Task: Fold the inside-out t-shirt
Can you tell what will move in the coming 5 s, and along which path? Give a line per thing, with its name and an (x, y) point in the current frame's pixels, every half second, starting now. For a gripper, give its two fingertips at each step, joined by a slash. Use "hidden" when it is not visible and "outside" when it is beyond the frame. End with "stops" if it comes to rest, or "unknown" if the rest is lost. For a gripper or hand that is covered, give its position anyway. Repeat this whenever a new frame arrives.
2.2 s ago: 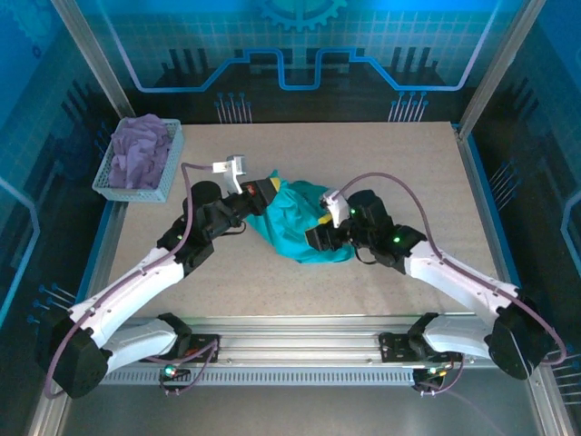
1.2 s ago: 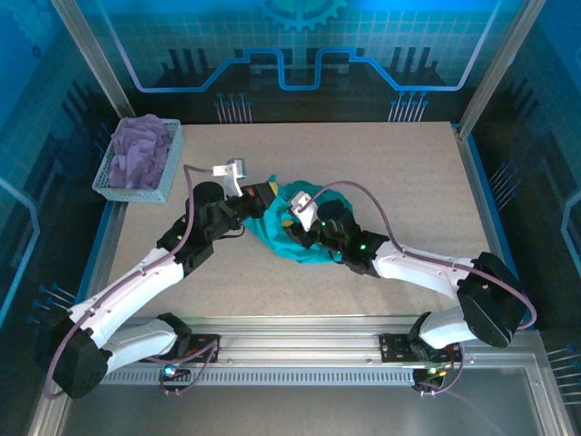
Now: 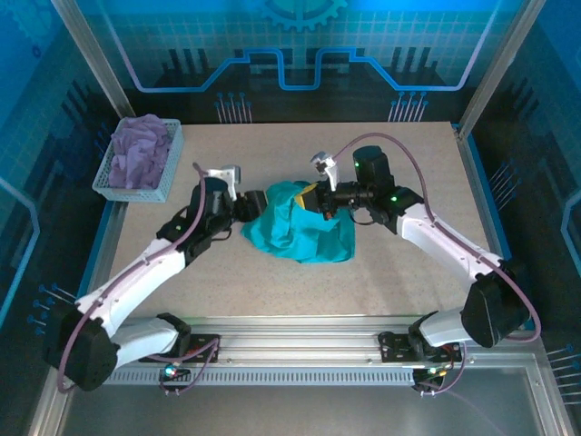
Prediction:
robot's left gripper: (247, 197)/(263, 195) (269, 217)/(281, 219) (293, 209)/(293, 209) (293, 208)/(293, 209) (252, 201)/(257, 200) (249, 215)/(271, 219) (263, 204)/(287, 213) (292, 209)/(293, 210) (279, 205)/(279, 205) stops
robot's right gripper: (297, 198)/(297, 198) (295, 199)/(296, 199) (318, 190)/(324, 186) (316, 218)/(331, 208) (303, 203)/(303, 203) (297, 204)/(297, 204) (298, 208)/(298, 208) (310, 203)/(310, 203) (305, 197)/(308, 195) (311, 212)/(320, 203) (292, 222)/(297, 215)

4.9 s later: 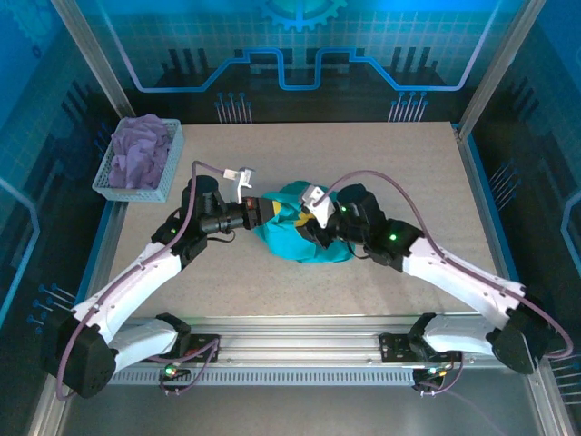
robot's left gripper: (279, 206)/(280, 206) (279, 206)/(280, 206) (278, 205)/(279, 205) (274, 203)/(276, 203) (261, 207)/(276, 207) (272, 208)/(286, 215) (288, 201)/(302, 212) (299, 212)/(299, 212) (290, 208)/(290, 208) stops
robot's right gripper: (297, 223)/(301, 217) (290, 213)/(296, 207) (292, 206)/(293, 206) (296, 212)/(296, 212) (305, 206)/(305, 206) (305, 206)/(305, 206) (309, 210)/(309, 209) (330, 198)/(330, 198) (327, 202)/(335, 195) (303, 227)/(308, 216) (293, 216)/(297, 205)

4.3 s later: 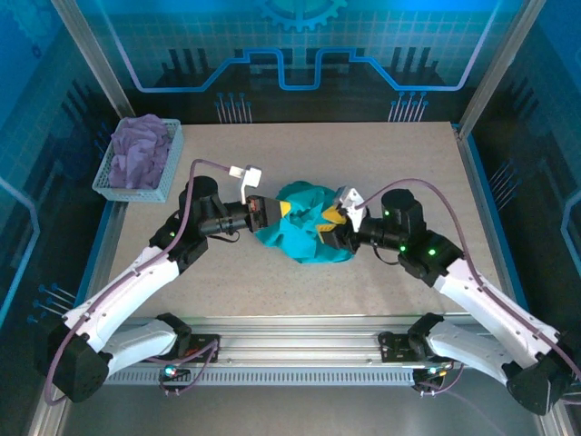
robot's left gripper: (289, 206)/(289, 206) (289, 206)/(289, 206) (288, 205)/(288, 205) (283, 204)/(284, 205) (271, 213)/(281, 216) (287, 215)/(288, 216) (287, 211)/(287, 211) (286, 210)/(286, 210) (249, 243)/(267, 244) (237, 217)/(260, 210) (265, 218)/(265, 218)
robot's right gripper: (318, 227)/(324, 215) (293, 222)/(299, 210) (295, 209)/(295, 208) (300, 213)/(300, 213) (297, 201)/(297, 201) (298, 207)/(298, 207) (318, 217)/(326, 209) (327, 230)/(337, 221) (327, 216)/(339, 210) (316, 201)/(332, 195) (326, 200)/(327, 199)

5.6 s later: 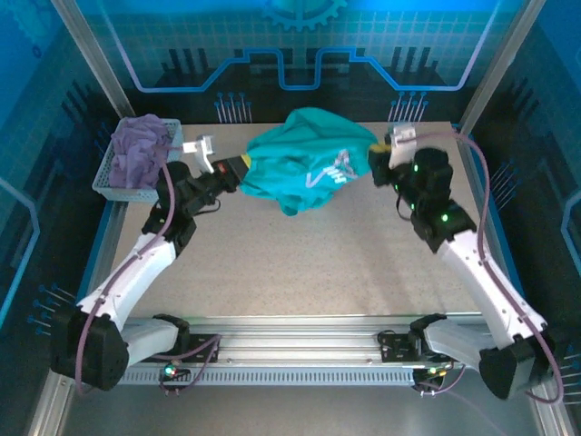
teal t-shirt: (307, 159) (309, 213) (309, 215) (310, 217) (314, 220) (318, 223) (318, 222) (320, 222) (320, 222) (316, 223) (311, 224)
robot's left gripper: (248, 157)/(249, 157) (261, 226)/(271, 225) (259, 233)/(275, 234) (278, 218)/(297, 228) (278, 211)/(302, 223) (291, 219)/(313, 231) (309, 236)/(312, 238) (305, 224)/(305, 224) (305, 227)/(305, 227) (287, 215)/(288, 215) (263, 214)/(278, 213)
robot's right gripper: (372, 147)/(378, 146) (341, 224)/(357, 217) (313, 239)/(315, 237) (326, 212)/(326, 212) (338, 207)/(338, 206) (331, 204)/(331, 204) (331, 204)/(331, 204) (341, 216)/(351, 212) (324, 245)/(339, 238) (326, 224)/(326, 224) (309, 223)/(310, 223)

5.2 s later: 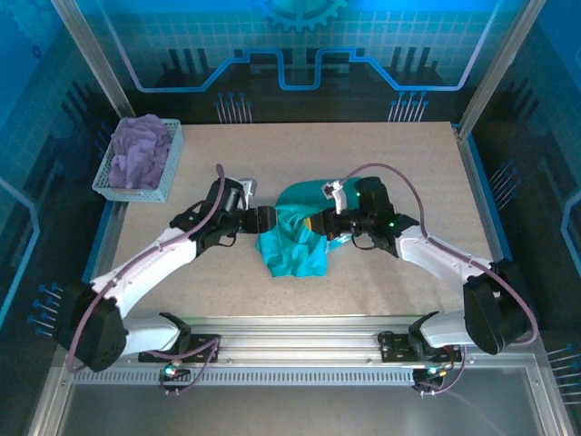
robot's left gripper: (253, 216)/(273, 217) (280, 234)/(291, 237) (288, 224)/(297, 225) (297, 221)/(304, 222) (298, 217)/(298, 217) (295, 221)/(295, 221) (290, 214)/(291, 214) (290, 214)/(290, 214) (290, 214)/(290, 214) (284, 209)/(284, 209) (271, 199)/(271, 199)
robot's right gripper: (306, 221)/(306, 221) (304, 221)/(305, 221) (306, 220)/(306, 220) (307, 220)/(307, 219) (320, 216)/(320, 216) (314, 207)/(317, 205) (326, 219)/(337, 212) (300, 238)/(304, 234) (298, 229)/(305, 223) (299, 225)/(299, 225) (303, 234)/(303, 234)

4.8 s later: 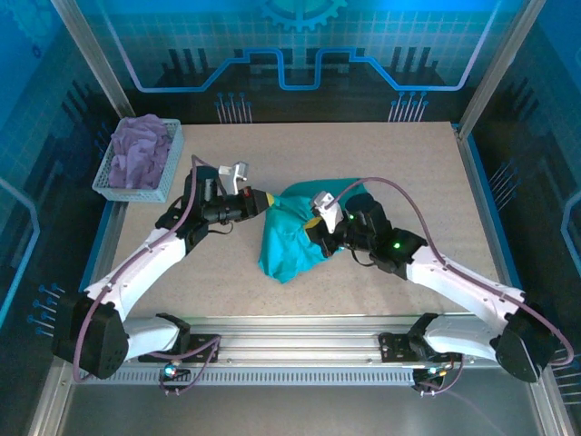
robot's left gripper: (272, 200)/(272, 200) (272, 199)/(272, 199) (277, 199)/(277, 198) (277, 199)/(277, 199) (275, 201)/(275, 201) (253, 208)/(263, 205) (261, 220)/(273, 221) (264, 212)/(273, 212) (268, 213)/(270, 213) (275, 205)/(275, 205) (277, 212)/(278, 212)
robot's right gripper: (305, 227)/(306, 227) (287, 267)/(289, 261) (295, 238)/(303, 230) (279, 225)/(292, 217) (293, 218)/(293, 218) (285, 214)/(286, 214) (285, 214)/(285, 214) (288, 221)/(288, 221) (290, 219)/(290, 219) (302, 216)/(302, 216) (302, 230)/(312, 221)

